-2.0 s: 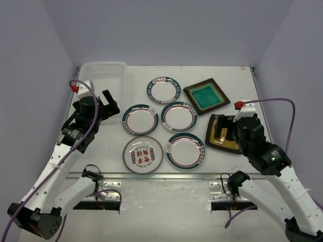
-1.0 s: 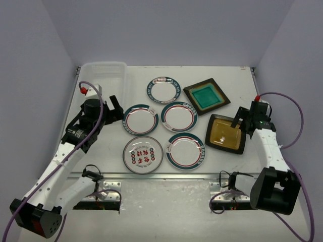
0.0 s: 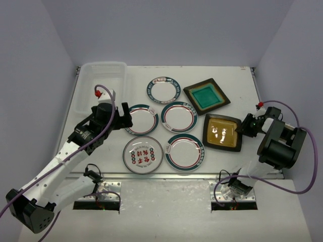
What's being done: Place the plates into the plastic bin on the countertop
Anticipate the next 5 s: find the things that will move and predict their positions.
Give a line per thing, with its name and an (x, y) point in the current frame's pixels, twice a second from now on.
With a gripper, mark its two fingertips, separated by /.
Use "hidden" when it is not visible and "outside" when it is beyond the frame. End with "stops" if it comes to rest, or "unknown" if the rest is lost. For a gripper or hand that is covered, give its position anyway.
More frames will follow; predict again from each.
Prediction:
yellow square plate: (222, 132) (220, 131) (221, 127) (224, 122) (223, 116) (220, 107) (200, 99) (180, 107) (169, 105) (159, 98) (117, 81)
robot's left gripper: (111, 118)/(130, 117) (111, 119)/(130, 118) (111, 119)/(130, 118) (111, 119)/(130, 118) (111, 119)/(130, 118) (111, 119)/(131, 118) (130, 112)/(145, 111) (151, 106)/(159, 107) (159, 107)/(159, 107) (147, 100)/(147, 100) (103, 70)/(103, 70)
robot's right gripper: (236, 130)/(239, 132) (236, 131)/(238, 132) (237, 129)/(238, 130) (241, 120)/(241, 120) (243, 117)/(243, 117) (246, 110)/(246, 110) (224, 96)/(224, 96) (200, 100)/(200, 100) (194, 99)/(194, 99) (193, 97)/(193, 98) (202, 103)/(207, 107)

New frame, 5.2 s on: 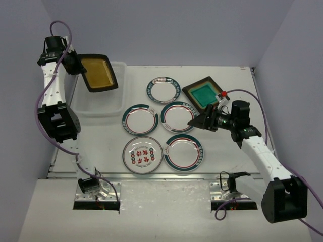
yellow square plate: (98, 73) (101, 74) (104, 79) (108, 85) (110, 90) stops
green square plate: (205, 95) (205, 95) (205, 95) (205, 95) (205, 95) (205, 95) (205, 95) (205, 95) (209, 95) (217, 96) (194, 90)
robot's left gripper: (86, 70)/(86, 70) (88, 68)/(88, 68) (93, 76)/(94, 76) (98, 81)/(99, 81) (94, 79)/(98, 80) (87, 71)/(103, 69) (82, 78)/(97, 69) (94, 91)/(106, 84) (95, 90)/(107, 83) (102, 89)/(113, 83) (151, 71)/(166, 72)
robot's right gripper: (189, 123)/(196, 125) (183, 128)/(191, 129) (183, 130)/(191, 130) (183, 131)/(191, 131) (182, 132)/(190, 132) (182, 129)/(191, 132) (210, 103)/(218, 115) (216, 102)/(218, 109) (216, 102)/(216, 102) (225, 104)/(225, 104) (209, 93)/(209, 93)

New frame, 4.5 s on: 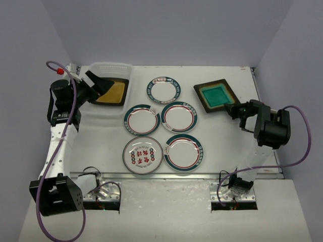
green square plate: (217, 96) (194, 90) (186, 94) (176, 99) (134, 85) (95, 68) (103, 82) (110, 84) (110, 88) stops
robot's left gripper: (102, 89)/(113, 83) (151, 70)/(166, 72) (159, 96)/(171, 101) (164, 96)/(164, 96) (111, 72)/(111, 72) (79, 64)/(79, 64) (94, 77)/(94, 76) (97, 82)/(99, 82) (93, 82)/(107, 81) (82, 70)/(99, 64) (91, 90)/(104, 83)
robot's right gripper: (225, 104)/(225, 104) (209, 93)/(209, 93) (198, 101)/(198, 101) (194, 98)/(194, 99) (198, 92)/(195, 98) (195, 97)/(197, 103) (191, 101)/(195, 107) (191, 101)/(195, 107) (188, 102)/(192, 108) (187, 102)/(197, 108) (196, 118)/(201, 121)

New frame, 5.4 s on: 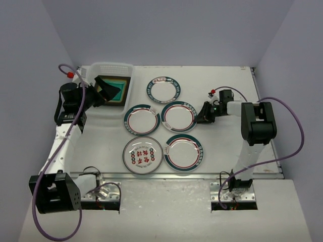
round plate with teal and red rim: (179, 117) (177, 111) (176, 103) (152, 96) (100, 76) (108, 86) (108, 84) (110, 90) stops
round plate with teal and red rim: (183, 153) (183, 153) (183, 153) (183, 153) (183, 153) (183, 153) (183, 153) (183, 153) (181, 151) (189, 127) (186, 113)
robot's left gripper: (107, 94)/(119, 89) (127, 96)/(140, 94) (152, 98)/(164, 98) (155, 93)/(155, 93) (82, 73)/(83, 73) (93, 90)/(102, 82) (90, 78)/(105, 72) (83, 72)/(100, 65) (95, 84)/(108, 76) (140, 105)/(153, 103) (157, 115)/(167, 115)
robot's right gripper: (194, 121)/(195, 122) (201, 118)/(201, 118) (195, 107)/(195, 107) (186, 103)/(188, 107) (195, 109)/(199, 115) (193, 114)/(199, 120) (192, 123)/(203, 127) (195, 140)/(208, 144) (198, 152)/(198, 152) (206, 128)/(206, 128) (203, 115)/(203, 115)

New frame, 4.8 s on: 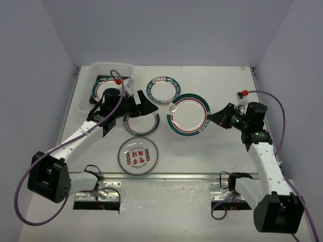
round plate with teal and red rim: (188, 115) (184, 110) (129, 77) (106, 77) (109, 87) (110, 90) stops
white plate with red characters: (138, 156) (138, 156) (138, 156) (138, 156) (138, 156) (138, 156) (137, 157) (139, 159) (153, 130) (161, 109) (145, 101)
robot's left gripper: (146, 109)/(158, 108) (167, 112)/(167, 112) (110, 78)/(110, 78) (97, 85)/(97, 85) (89, 91)/(102, 82) (93, 89)/(109, 83) (86, 85)/(104, 77) (97, 96)/(114, 91) (141, 103)/(151, 103) (146, 104)/(146, 104) (92, 76)/(92, 76)
robot's right gripper: (207, 117)/(207, 117) (203, 113)/(203, 113) (200, 114)/(208, 119) (197, 118)/(205, 123) (183, 126)/(193, 129) (157, 141)/(169, 140) (151, 149)/(154, 149) (153, 154)/(153, 154) (174, 116)/(174, 116) (180, 111)/(180, 111) (190, 109)/(195, 115)

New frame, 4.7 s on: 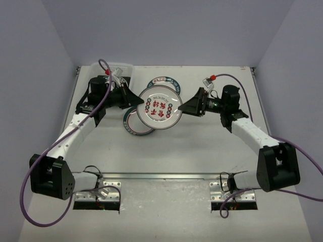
white plate with red characters: (159, 107) (133, 96) (107, 86) (110, 89) stops
round plate with teal and red rim: (141, 120) (141, 120) (141, 120) (141, 120) (141, 120) (147, 122) (162, 119) (151, 112) (113, 83) (108, 83) (110, 88)
robot's left gripper: (142, 100)/(142, 100) (87, 80)/(87, 80) (91, 88)/(97, 81) (92, 91)/(106, 84) (82, 81)/(100, 74) (100, 89)/(116, 84) (136, 106)/(148, 107) (146, 108)/(146, 108) (98, 81)/(98, 81) (88, 84)/(95, 78) (87, 79)/(102, 71)
robot's right gripper: (179, 108)/(182, 111) (190, 111)/(194, 117) (189, 114)/(193, 119) (166, 121)/(177, 123) (151, 122)/(162, 125) (162, 127)/(162, 127) (178, 121)/(178, 121) (175, 118)/(177, 120) (178, 117)/(184, 121) (179, 120)/(185, 125) (179, 118)/(189, 123)

